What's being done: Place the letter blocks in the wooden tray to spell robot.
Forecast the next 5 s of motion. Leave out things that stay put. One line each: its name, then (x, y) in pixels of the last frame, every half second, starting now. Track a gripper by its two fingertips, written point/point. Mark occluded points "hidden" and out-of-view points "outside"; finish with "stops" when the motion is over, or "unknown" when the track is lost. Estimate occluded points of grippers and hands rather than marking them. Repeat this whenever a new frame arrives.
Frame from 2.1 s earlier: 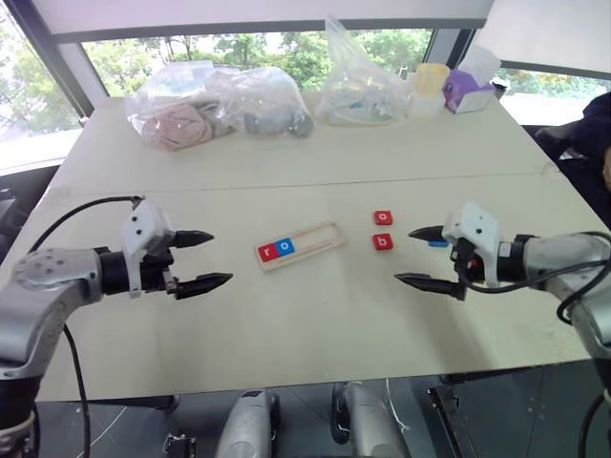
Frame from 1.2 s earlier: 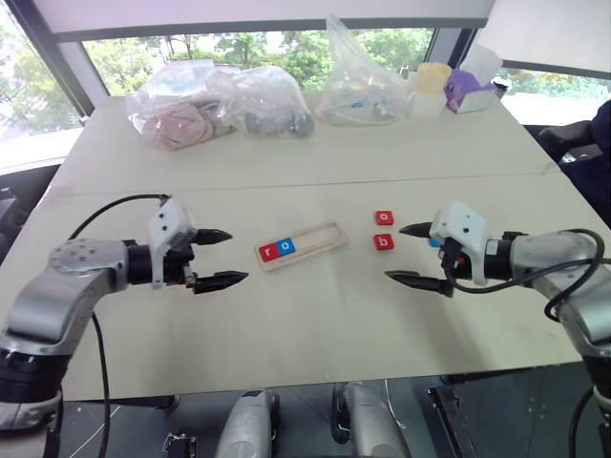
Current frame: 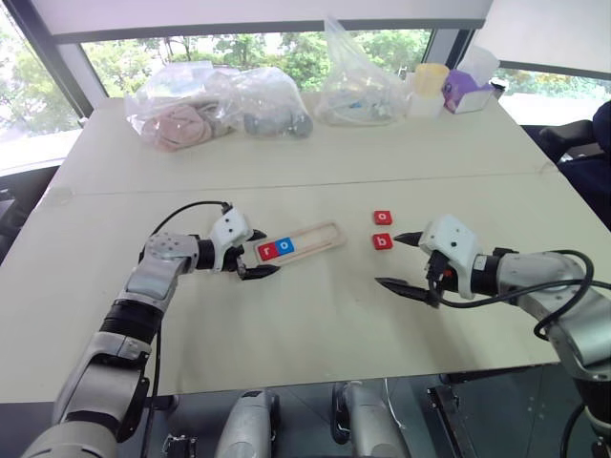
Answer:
wooden tray: (301, 246) (302, 252) (303, 260) (318, 297) stops
red letter r block: (268, 252) (269, 257) (269, 263) (281, 296) (282, 297) (282, 297) (282, 297) (280, 297) stops
blue letter o block: (284, 246) (285, 252) (286, 260) (300, 294) (301, 295) (301, 295) (301, 295) (300, 295) stops
red letter b block: (382, 242) (382, 242) (382, 242) (382, 242) (382, 242) (381, 242) (380, 242) (379, 242) (378, 245) (392, 265) (401, 282)
left gripper: (267, 236)/(281, 267) (268, 242)/(280, 274) (269, 251)/(280, 282) (285, 281)/(288, 319) (286, 281)/(289, 323) (284, 271)/(288, 314) (270, 239)/(279, 287) (259, 245)/(270, 294) (255, 252)/(267, 302) (258, 257)/(269, 306) (263, 261)/(273, 311)
right gripper: (392, 239)/(374, 279) (392, 238)/(374, 277) (392, 237)/(373, 276) (391, 238)/(372, 278) (388, 240)/(368, 281) (385, 236)/(364, 273) (390, 227)/(360, 248) (392, 236)/(361, 243) (391, 241)/(361, 247) (400, 260)/(380, 267) (409, 275)/(388, 284)

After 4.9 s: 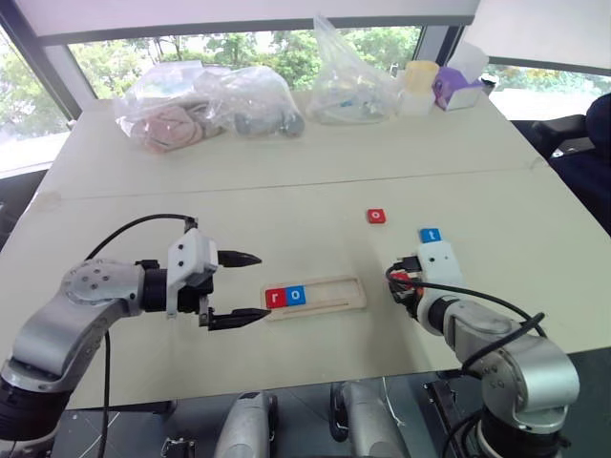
red letter b block: (400, 281) (402, 283) (402, 283) (402, 283) (402, 283) (384, 274) (344, 276) (321, 288) (319, 291) stops
left gripper: (263, 261)/(272, 311) (265, 260)/(274, 311) (268, 265)/(277, 316) (271, 269)/(280, 321) (266, 268)/(275, 321) (265, 267)/(273, 319) (258, 267)/(267, 319) (247, 268)/(257, 321) (246, 267)/(257, 320) (248, 264)/(259, 317) (256, 265)/(266, 317)
right gripper: (407, 276)/(390, 283) (413, 274)/(382, 287) (408, 271)/(390, 296) (403, 267)/(398, 305) (398, 265)/(397, 303) (383, 261)/(380, 286) (342, 264)/(343, 286) (319, 277)/(320, 299) (316, 279)/(318, 301) (314, 251)/(317, 293) (364, 222)/(346, 240)

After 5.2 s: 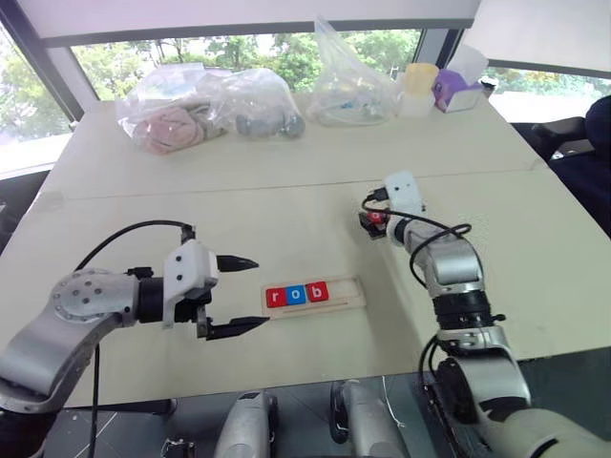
red letter o block: (375, 217) (377, 220) (386, 243) (400, 278) (399, 281) (400, 281) (399, 281) (386, 278) (355, 279) (337, 288) (338, 290)
left gripper: (260, 265)/(270, 318) (260, 261)/(272, 313) (268, 261)/(279, 313) (271, 259)/(281, 311) (269, 257)/(280, 308) (270, 255)/(281, 306) (271, 257)/(282, 307) (270, 255)/(281, 306) (270, 253)/(282, 304) (273, 252)/(285, 304) (274, 251)/(286, 302)
right gripper: (389, 209)/(360, 214) (385, 215)/(361, 221) (393, 238)/(377, 245) (409, 272)/(387, 279) (402, 263)/(376, 284) (393, 254)/(385, 296) (395, 262)/(396, 302) (382, 264)/(383, 295) (353, 268)/(354, 290) (336, 277)/(338, 299) (335, 275)/(338, 306)

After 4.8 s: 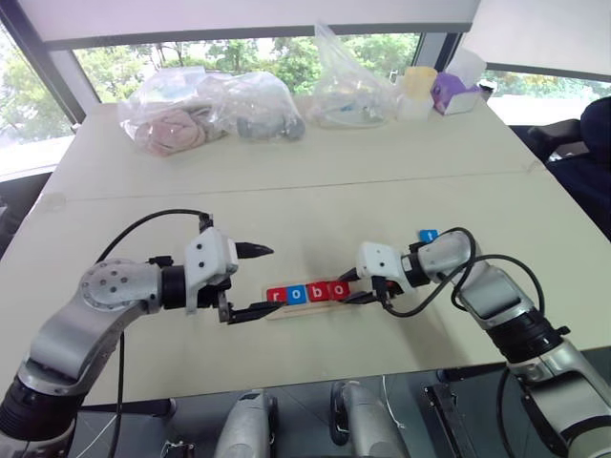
right gripper: (337, 279)/(339, 302) (332, 270)/(337, 312) (337, 254)/(342, 297) (339, 260)/(339, 302) (342, 256)/(347, 298) (340, 254)/(342, 296) (335, 254)/(336, 297) (342, 243)/(342, 286) (351, 245)/(348, 285) (344, 249)/(342, 289) (354, 245)/(353, 286)

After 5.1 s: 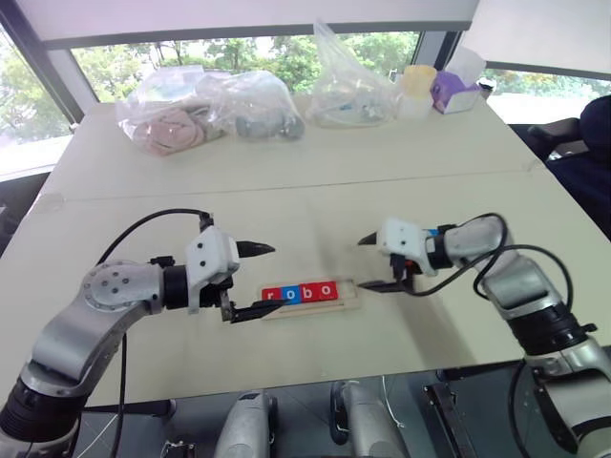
blue letter t block: (429, 237) (429, 237) (427, 240) (424, 244) (404, 266) (400, 283) (401, 290) (403, 290) (404, 291) (398, 286) (369, 281)
right gripper: (357, 243)/(356, 285) (436, 194)/(406, 214) (436, 221)/(409, 230) (432, 236)/(412, 243) (412, 261)/(394, 268) (410, 273)/(389, 283) (427, 256)/(397, 291) (416, 263)/(400, 297) (406, 270)/(403, 304) (397, 276)/(398, 297) (368, 271)/(370, 293)

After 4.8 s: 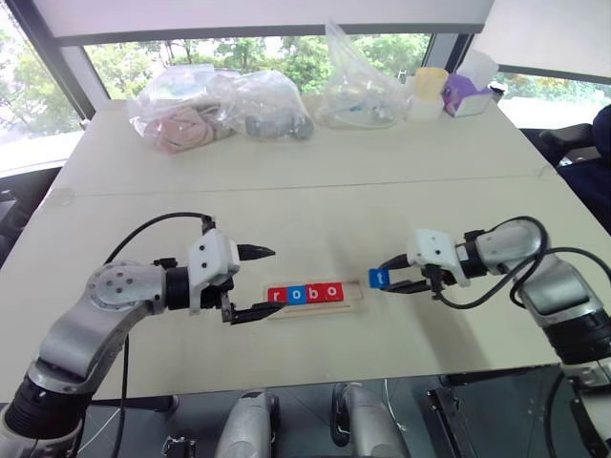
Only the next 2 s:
blue letter t block: (379, 278) (353, 286) stops
right gripper: (378, 267)/(380, 289) (352, 276)/(355, 298) (351, 277)/(355, 302) (350, 264)/(355, 309) (360, 250)/(363, 293)

